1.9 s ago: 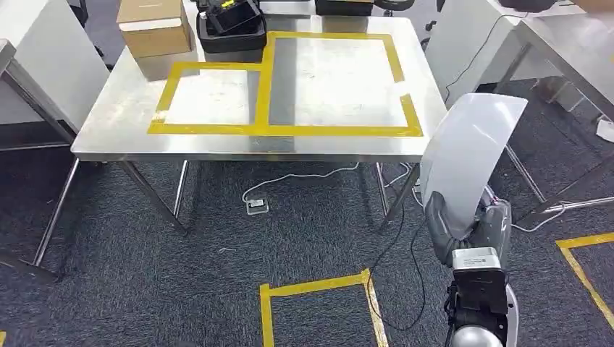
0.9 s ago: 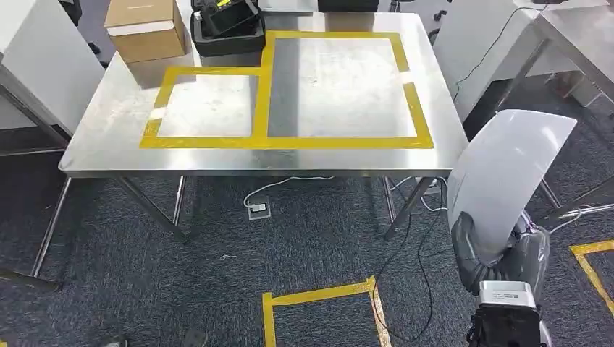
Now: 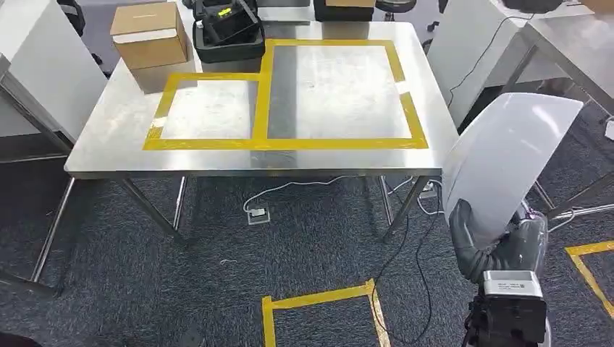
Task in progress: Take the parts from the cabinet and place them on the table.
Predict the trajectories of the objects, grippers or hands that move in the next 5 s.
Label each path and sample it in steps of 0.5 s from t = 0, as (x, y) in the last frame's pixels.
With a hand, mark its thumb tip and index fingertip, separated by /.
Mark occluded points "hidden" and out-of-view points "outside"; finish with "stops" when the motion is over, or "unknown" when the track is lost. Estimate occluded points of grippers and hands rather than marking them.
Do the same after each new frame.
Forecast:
white curved plastic part: (506, 163) (499, 165) (485, 163) (482, 164) (469, 162) (478, 163) (434, 160) (298, 165) (219, 185) (263, 201) (289, 200)
grey robot hand: (462, 202)/(511, 198) (459, 203)/(507, 198) (448, 201)/(494, 194) (446, 202)/(492, 194) (436, 201)/(480, 192) (443, 203)/(489, 194) (411, 203)/(452, 188) (306, 207)/(322, 183) (240, 220)/(241, 197) (260, 223)/(259, 201) (284, 218)/(280, 199)

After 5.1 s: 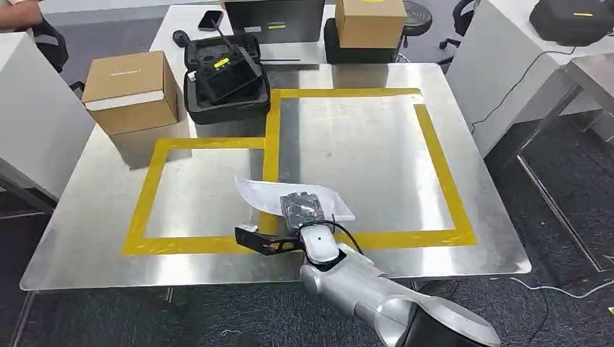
white curved plastic part: (293, 199) (269, 197) (234, 199) (199, 202) (184, 207) (173, 275) (206, 299) (206, 297) (209, 298) (227, 273) (257, 179)
grey robot hand: (288, 217)/(283, 198) (261, 218)/(257, 198) (230, 222)/(225, 203) (199, 227)/(193, 207) (183, 232)/(173, 211) (193, 251)/(169, 189) (204, 252)/(182, 190) (208, 252)/(186, 190) (211, 253)/(190, 192) (245, 215)/(228, 157) (253, 146)/(248, 76)

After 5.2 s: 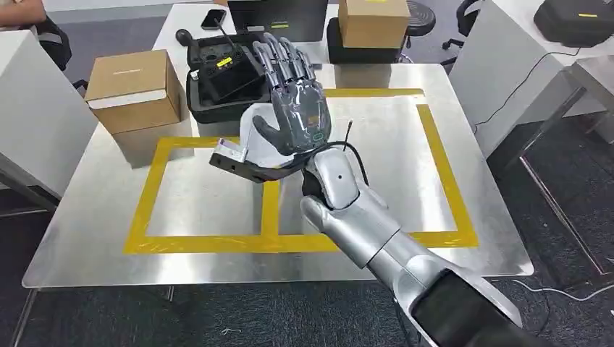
white curved plastic part: (269, 142) (240, 149) (245, 154) (243, 152) (247, 153) (245, 155) (242, 156) (238, 158) (235, 156) (239, 155) (226, 147)
grey robot hand: (256, 119)/(255, 44) (200, 203)/(165, 158) (194, 208)/(182, 143) (221, 178)/(251, 101) (365, 182)/(433, 117) outside outside outside outside outside outside

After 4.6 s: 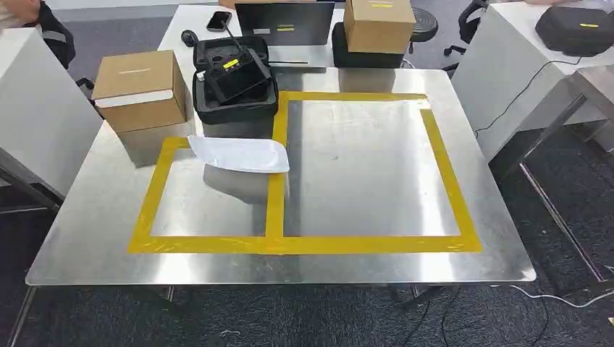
white curved plastic part: (240, 154) (223, 145) (247, 126) (245, 109) (236, 92) (227, 75) (221, 61) (258, 47) (272, 43) (342, 53) (411, 64)
human hand on the right: outside outside outside outside outside outside outside outside (29, 183)/(8, 198) (127, 166)/(110, 175) (224, 148)/(212, 152)

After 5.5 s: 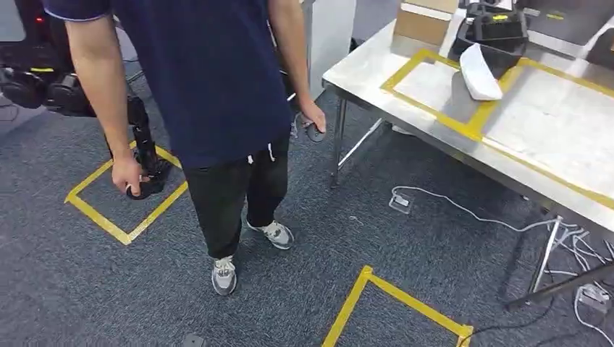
white curved plastic part: (480, 74) (512, 86) (577, 118) hidden hidden hidden hidden hidden hidden hidden hidden
human hand on the left: (136, 194)/(123, 190) (162, 171)/(151, 166) (211, 152)/(202, 146) (254, 150)/(245, 143) (290, 154)/(280, 147) (329, 155)/(319, 149) (393, 168)/(385, 162) (414, 174)/(405, 167) (459, 195)/(451, 186) (515, 224)/(508, 213) (564, 259)/(558, 248)
human hand on the right: (322, 130)/(315, 128) (345, 138)/(345, 133) (395, 153)/(400, 147) (438, 162)/(444, 155) (479, 179)/(486, 172) (523, 205)/(532, 197) outside outside outside outside outside

